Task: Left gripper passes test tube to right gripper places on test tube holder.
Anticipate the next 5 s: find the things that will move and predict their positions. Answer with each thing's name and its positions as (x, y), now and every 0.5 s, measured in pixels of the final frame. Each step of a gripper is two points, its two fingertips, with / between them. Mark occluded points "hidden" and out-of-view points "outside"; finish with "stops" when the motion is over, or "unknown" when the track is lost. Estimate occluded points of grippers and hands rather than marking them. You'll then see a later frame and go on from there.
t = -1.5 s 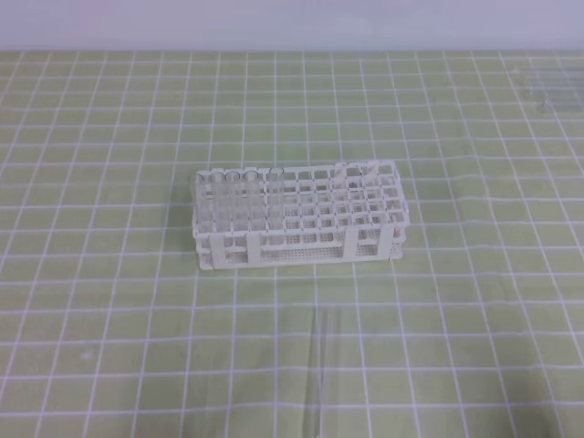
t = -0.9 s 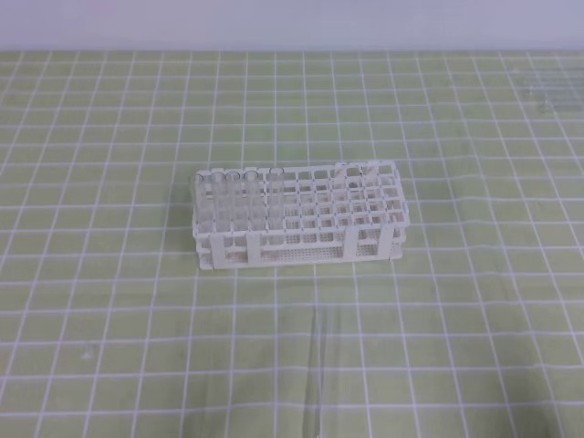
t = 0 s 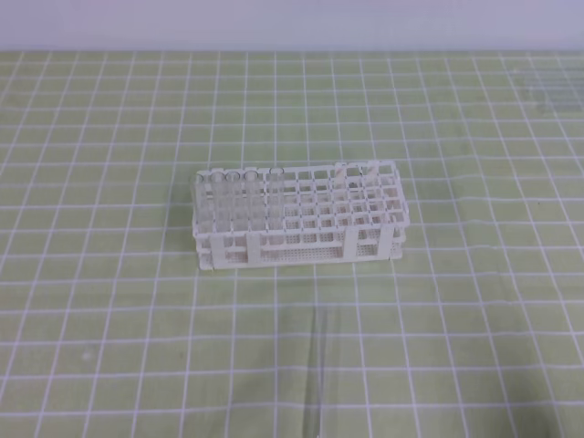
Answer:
clear glass test tube: (317, 374) (317, 374) (317, 374) (317, 374) (317, 374) (317, 374) (317, 374) (317, 374) (317, 374) (317, 371) (320, 350)
left gripper: outside outside outside (153, 374)/(162, 378) (293, 375)/(302, 380) (311, 377)/(341, 391) (292, 393)/(344, 407) (287, 416)/(341, 427) (292, 425)/(332, 433) (295, 424)/(327, 431) (303, 407)/(322, 412)

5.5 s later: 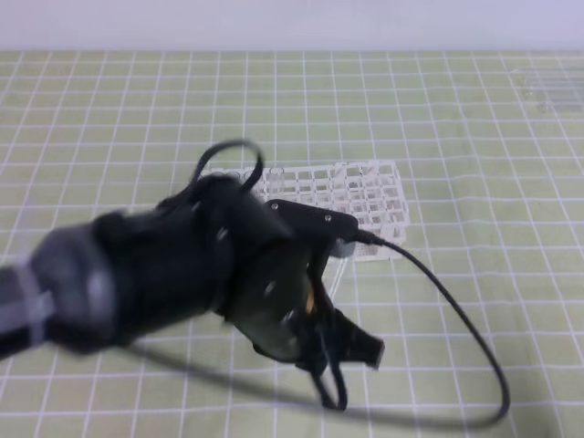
clear glass test tube: (327, 297) (343, 316) (337, 329) (323, 366) (335, 359) (356, 357) (361, 351) (360, 349) (391, 334) (440, 348) (457, 352)
left gripper: (308, 356)/(327, 361) (308, 377)/(327, 388) (295, 384)/(314, 395) (281, 409)/(299, 427) (293, 401)/(309, 424) (315, 396)/(331, 421) (323, 393)/(340, 418) (326, 393)/(343, 417) (358, 383)/(377, 410) (411, 395)/(430, 422) (428, 396)/(447, 424)
right gripper: outside outside outside outside outside outside outside (540, 276)/(558, 245) (498, 321)/(516, 248) (495, 321)/(516, 248) (479, 324)/(501, 255)

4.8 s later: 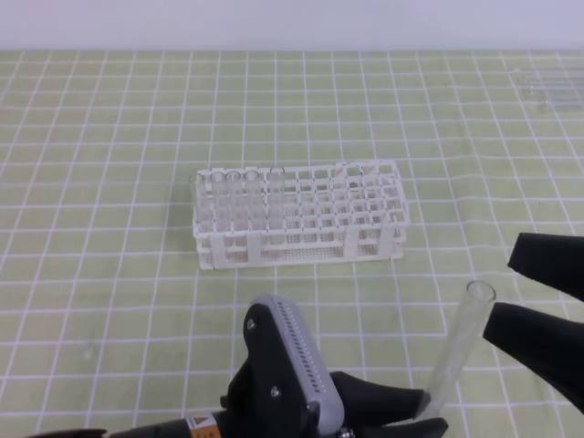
clear glass test tube: (456, 351) (458, 352) (455, 330) (454, 323) (453, 325) (453, 326) (456, 325) (457, 318) (466, 280) (466, 244) (452, 219)
left gripper: (428, 396)/(447, 424) (429, 396)/(448, 424) (433, 378)/(453, 405) (435, 372)/(455, 399) (434, 373)/(454, 400) (434, 375)/(453, 402) (436, 376)/(455, 403) (432, 370)/(457, 406) (388, 328)/(434, 395) (231, 302)/(262, 345) (64, 328)/(79, 352)
right gripper: (489, 321)/(514, 250) (463, 328)/(481, 262) (465, 324)/(480, 263) (459, 321)/(471, 263) (448, 320)/(457, 261) (440, 316)/(446, 262) (441, 300)/(445, 269) (442, 288)/(447, 258) (451, 238)/(462, 211) (450, 201)/(465, 178) (437, 178)/(451, 154)

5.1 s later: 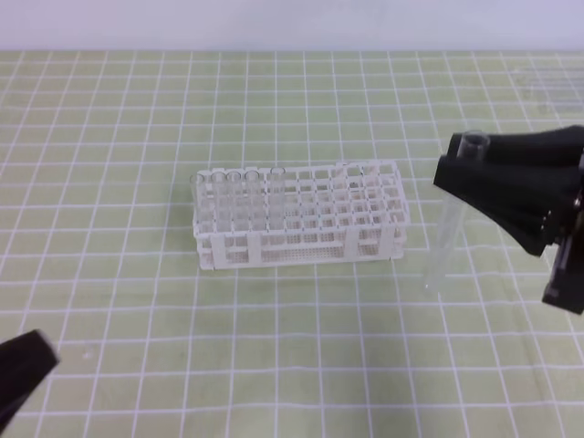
clear glass test tube: (454, 211) (456, 204) (461, 198) (471, 198) (397, 181) (351, 135) (327, 141) (310, 161) (299, 175) (292, 175) (291, 178)
left gripper: (38, 333)/(57, 360) (16, 349)/(37, 375) (2, 360)/(25, 384) (2, 360)/(25, 384) (3, 359)/(25, 384) (3, 359)/(26, 384) (7, 367)/(27, 393) stops
right gripper: (438, 172)/(452, 147) (440, 164)/(454, 141) (443, 158)/(457, 137) (451, 158)/(467, 139) (370, 143)/(389, 121) (325, 84)/(348, 71) (308, 84)/(331, 78) (295, 109)/(317, 104) (284, 128)/(305, 122) (275, 130)/(296, 123) (273, 134)/(293, 127)

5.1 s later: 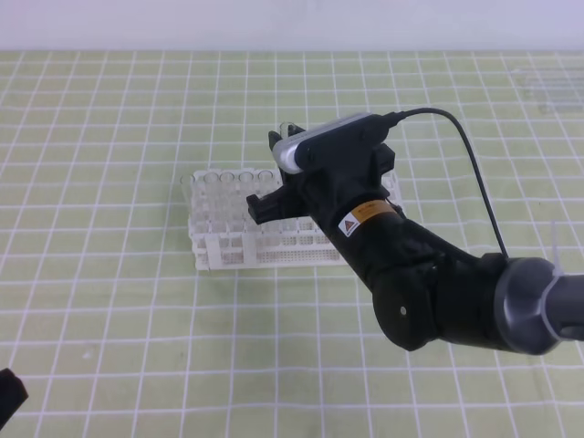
clear glass test tube: (291, 180) (290, 185) (290, 209) stops
left gripper: (9, 370)/(27, 396) (9, 370)/(27, 396) (9, 370)/(27, 396) (9, 370)/(28, 396) (10, 370)/(28, 396) (10, 370)/(28, 396) (10, 370)/(29, 396) (10, 370)/(29, 396) (7, 367)/(26, 391) (3, 361)/(20, 383) outside
right gripper: (274, 137)/(294, 130) (273, 143)/(293, 137) (271, 141)/(301, 130) (314, 97)/(349, 86) (463, 116)/(482, 103) outside outside outside outside outside outside

